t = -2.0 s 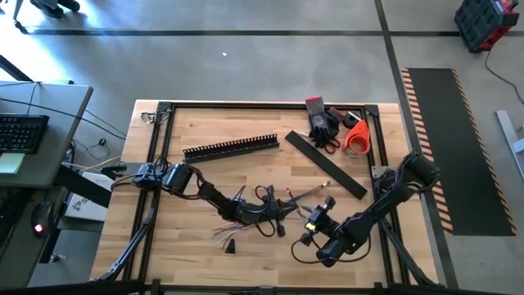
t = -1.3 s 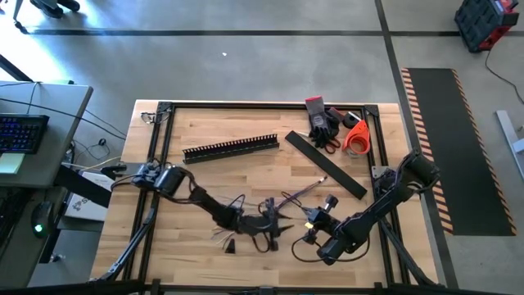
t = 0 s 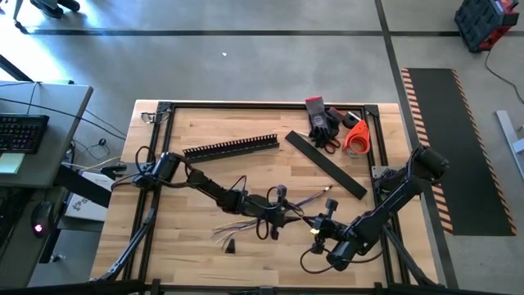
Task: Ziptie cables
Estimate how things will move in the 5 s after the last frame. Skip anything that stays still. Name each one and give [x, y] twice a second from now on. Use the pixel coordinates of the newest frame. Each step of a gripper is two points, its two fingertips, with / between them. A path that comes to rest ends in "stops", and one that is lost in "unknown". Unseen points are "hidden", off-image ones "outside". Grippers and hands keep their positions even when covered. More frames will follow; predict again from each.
black zip tie: [296, 211] [296, 211] [298, 214] [299, 215] [300, 216] [300, 216] [306, 216] [316, 210] [320, 211] stops
robot's left gripper: [302, 212]/[301, 218] [302, 216]/[302, 218] [300, 218]/[300, 218] [298, 216]/[298, 216] [300, 218]/[300, 218] [300, 218]/[300, 218] [296, 212]/[296, 212] [291, 205]/[291, 205] [292, 205]/[292, 205] [292, 209]/[292, 209] [292, 210]/[292, 210]
robot's right gripper: [303, 218]/[303, 218] [303, 218]/[303, 218] [306, 220]/[306, 220] [327, 224]/[327, 224] [306, 228]/[306, 219] [303, 219]/[303, 216] [320, 225]/[320, 225] [362, 238]/[362, 238] [344, 242]/[345, 238] [302, 220]/[303, 211] [298, 212]/[298, 207]

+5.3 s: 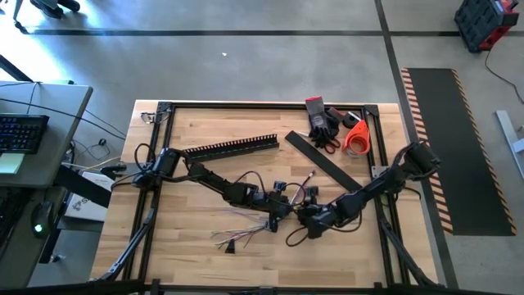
bundle of multicoloured wires: [268, 216] [268, 216] [268, 217] [269, 217] [269, 217] [268, 217] [268, 216] [267, 216] [266, 216] [267, 215] [275, 205]
black zip tie: [319, 216] [318, 220] [316, 225] [315, 229] [315, 229] [314, 228] [313, 226] [312, 223] [308, 225] [304, 225] [307, 215]
black slotted cable duct: [231, 148] [231, 148] [231, 148] [231, 148] [231, 149] [232, 155] [234, 164] [236, 172] stops
robot's left gripper: [292, 210]/[292, 210] [289, 209]/[289, 209] [288, 202]/[288, 206] [263, 172]/[266, 180] [237, 147]/[240, 155] [242, 175]/[242, 176] [249, 178]/[248, 183] [262, 188]/[261, 195] [272, 202]/[273, 213] [283, 209]/[285, 221] [272, 212]/[272, 212]
robot's right gripper: [298, 211]/[298, 208] [307, 214]/[307, 214] [304, 221]/[304, 219] [303, 216]/[301, 203] [303, 221]/[301, 208] [302, 209]/[298, 196] [309, 182]/[305, 171] [313, 180]/[312, 179] [315, 188]/[315, 188] [315, 197]/[315, 197] [325, 186]/[325, 186]

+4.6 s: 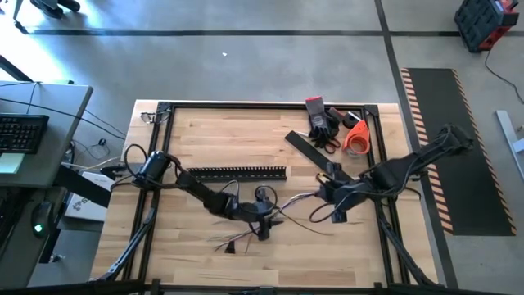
bundle of multicoloured wires: [267, 215] [277, 202] [255, 183] [252, 192] [263, 207] [269, 206] [275, 205] [281, 203] [278, 194] [259, 182] [248, 171]
black zip tie: [304, 225] [308, 212] [264, 204] [267, 221] [291, 238] [296, 230] [293, 221] [286, 212] [278, 203] [253, 194] [241, 194]
robot's left gripper: [282, 210]/[283, 222] [264, 207]/[264, 208] [202, 175]/[202, 175] [226, 195]/[226, 195] [248, 214]/[249, 222] [272, 199]/[276, 214] [259, 178]/[270, 188] [257, 182]/[261, 185] [251, 176]/[251, 176] [241, 160]/[241, 160] [213, 157]/[213, 157]
robot's right gripper: [316, 195]/[316, 195] [325, 185]/[325, 185] [296, 182]/[296, 182] [293, 184]/[293, 184] [299, 195]/[299, 195] [303, 192]/[303, 192] [304, 193]/[304, 193] [320, 199]/[320, 199] [333, 194]/[333, 194] [307, 185]/[307, 185] [291, 173]/[291, 173]

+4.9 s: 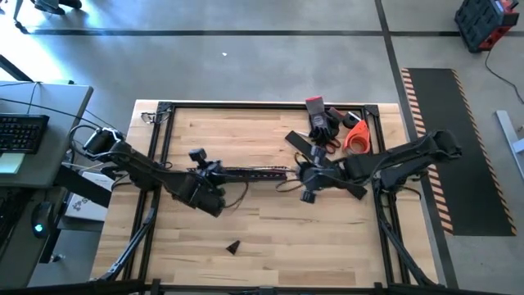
bundle of multicoloured wires: [249, 171] [243, 171] [238, 171] [238, 172] [239, 173] [240, 174] [241, 175] [241, 177] [236, 178] [247, 190] [265, 206]
black zip tie: [242, 193] [241, 199] [241, 204] [243, 206] [246, 207] [248, 209] [249, 204] [250, 199] [245, 199] [254, 216] [275, 234]
black slotted cable duct: [237, 174] [237, 174] [237, 174] [237, 174] [237, 174] [237, 174] [237, 174] [237, 174] [233, 174] [245, 187] [264, 203]
robot's left gripper: [220, 158]/[220, 158] [190, 162]/[190, 162] [183, 171]/[183, 171] [181, 173]/[181, 175] [180, 174]/[184, 180] [164, 173]/[170, 178] [201, 178]/[207, 183] [215, 186]/[219, 192] [231, 201]/[235, 208] [230, 209]/[234, 216] [235, 212]/[237, 220]
robot's right gripper: [297, 173]/[297, 173] [278, 174]/[278, 174] [280, 171]/[280, 171] [284, 169]/[284, 169] [287, 171]/[287, 171] [287, 172]/[287, 172] [292, 176]/[292, 175] [294, 191]/[293, 179] [278, 185]/[278, 178] [294, 203]/[294, 203] [320, 218]/[320, 215]

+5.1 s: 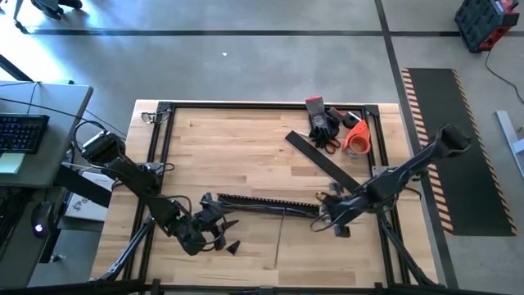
flat black duct cover: [326, 165] [326, 165] [326, 165] [321, 167] [316, 168] [310, 177] [293, 187] [271, 197] [265, 202] [268, 204] [269, 204]
robot's left gripper: [235, 212]/[238, 220] [237, 209]/[240, 217] [237, 209]/[240, 217] [237, 209]/[240, 217] [237, 211]/[240, 219] [240, 215]/[243, 223] [241, 215]/[243, 224] [232, 204]/[232, 205] [220, 201]/[220, 201] stops
robot's right gripper: [322, 218]/[322, 213] [310, 174]/[318, 159] [314, 162]/[323, 150] [311, 171]/[318, 159] [306, 174]/[309, 165] [302, 181]/[304, 172] [288, 183]/[290, 173] [266, 193]/[268, 182] [252, 205]/[254, 194] [255, 208]/[256, 197] [256, 208]/[257, 197]

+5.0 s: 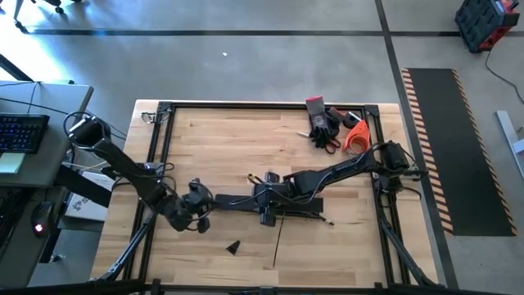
robot's left gripper: [221, 203]/[221, 203] [225, 202]/[225, 202] [225, 202]/[225, 202] [228, 199]/[228, 199] [228, 200]/[228, 200] [232, 201]/[232, 201] stops
robot's right gripper: [256, 208]/[257, 197] [254, 206]/[256, 195] [255, 207]/[257, 196] [256, 207]/[258, 196] [261, 205]/[262, 200] [261, 204]/[261, 203] [298, 218]/[297, 206] [310, 224]/[310, 208] [312, 223]/[311, 207] [318, 228]/[314, 212] [320, 221]/[319, 204]

